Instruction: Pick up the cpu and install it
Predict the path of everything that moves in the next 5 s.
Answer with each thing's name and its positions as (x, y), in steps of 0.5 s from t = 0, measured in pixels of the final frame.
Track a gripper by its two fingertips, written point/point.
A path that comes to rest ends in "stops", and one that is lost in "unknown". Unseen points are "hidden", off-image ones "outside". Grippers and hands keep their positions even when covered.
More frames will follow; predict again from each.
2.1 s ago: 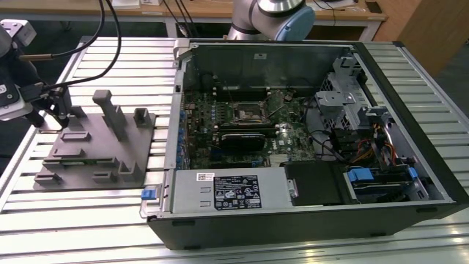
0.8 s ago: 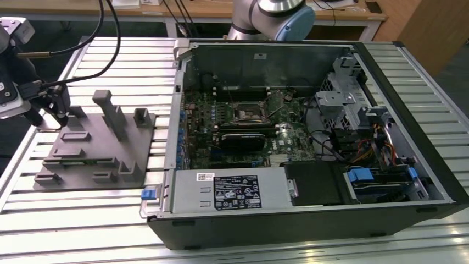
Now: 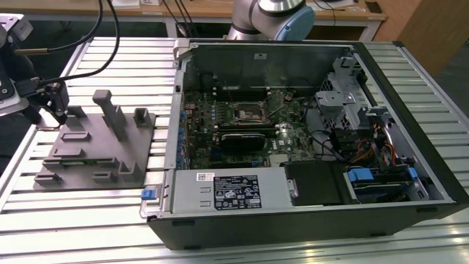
silver square CPU: (50, 121) (48, 119) (46, 118) (45, 117) (44, 116) (43, 114) (42, 113) (36, 106) (29, 98) (21, 88) (13, 80)
gripper: (66, 125)/(43, 125) (64, 123)/(42, 123) (63, 121)/(40, 121) (62, 120)/(39, 119) (61, 119)/(38, 119) (61, 118)/(38, 118) (59, 116)/(36, 116) (56, 111)/(32, 111) (50, 103)/(26, 102) (44, 94)/(18, 93) (37, 84)/(10, 83)

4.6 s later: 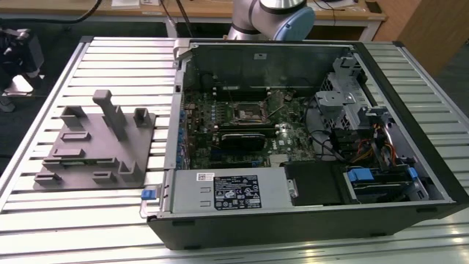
silver square CPU: (19, 87) (12, 78) (5, 68) (2, 62) (7, 61) (11, 59) (15, 58) (20, 58) (25, 58) (30, 58) (35, 58)
gripper: (43, 92)/(17, 91) (36, 82)/(9, 82) (29, 73)/(1, 72) (23, 65)/outside (28, 64)/outside (35, 64)/(6, 63) (40, 64)/(11, 63) (47, 64)/(19, 63) (52, 64)/(24, 63) (55, 64)/(26, 63) (59, 64)/(31, 63)

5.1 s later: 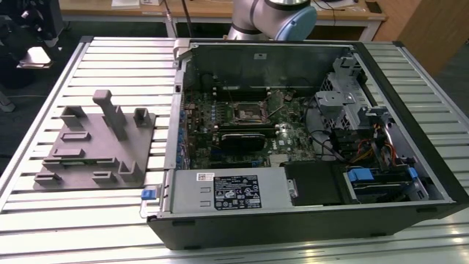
silver square CPU: (36, 58) (39, 58) (42, 58) (45, 58) (48, 58) (50, 58) (53, 58) (55, 58) (58, 58) (62, 58) (68, 58)
gripper: (60, 64)/(32, 63) (64, 64)/(35, 63) (66, 64)/(38, 63) (68, 64)/(40, 63) (70, 64)/(42, 63) (72, 64)/(44, 63) (74, 64)/(46, 63) (75, 64)/(47, 63) (79, 64)/(51, 63) (85, 64)/(57, 63) (90, 64)/(62, 63)

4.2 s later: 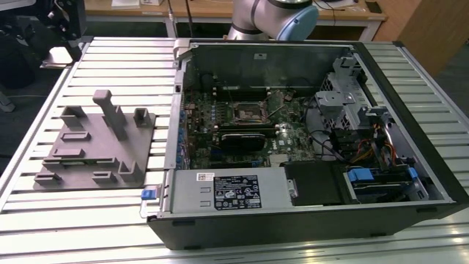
silver square CPU: (59, 58) (64, 58) (70, 58) (76, 58) (82, 58) (93, 58) (106, 58) (118, 58) (127, 58) (136, 58) (143, 58)
gripper: (81, 64)/(53, 63) (87, 64)/(59, 63) (91, 64)/(64, 63) (96, 64)/(68, 63) (101, 64)/(73, 63) (110, 64)/(83, 63) (124, 64)/(96, 63) (137, 64)/(110, 63) (148, 64)/(121, 63) (154, 64)/(128, 63) (160, 64)/(134, 63)

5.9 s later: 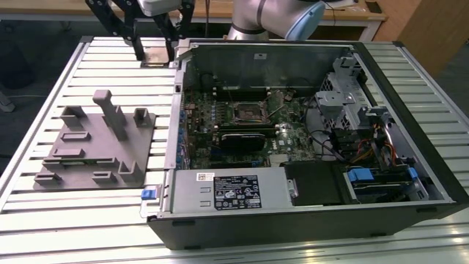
silver square CPU: (155, 57) (166, 57) (177, 56) (188, 56) (196, 56) (203, 56) (210, 56) (215, 55) (224, 55) (233, 54) (242, 54)
gripper: (171, 63)/(145, 63) (181, 63)/(155, 62) (193, 63)/(167, 62) (202, 63)/(177, 62) (210, 63)/(185, 62) (219, 62)/(194, 62) (223, 62)/(199, 61) (228, 61)/(204, 61) (237, 61)/(213, 60) (246, 60)/(222, 60) (254, 60)/(230, 59)

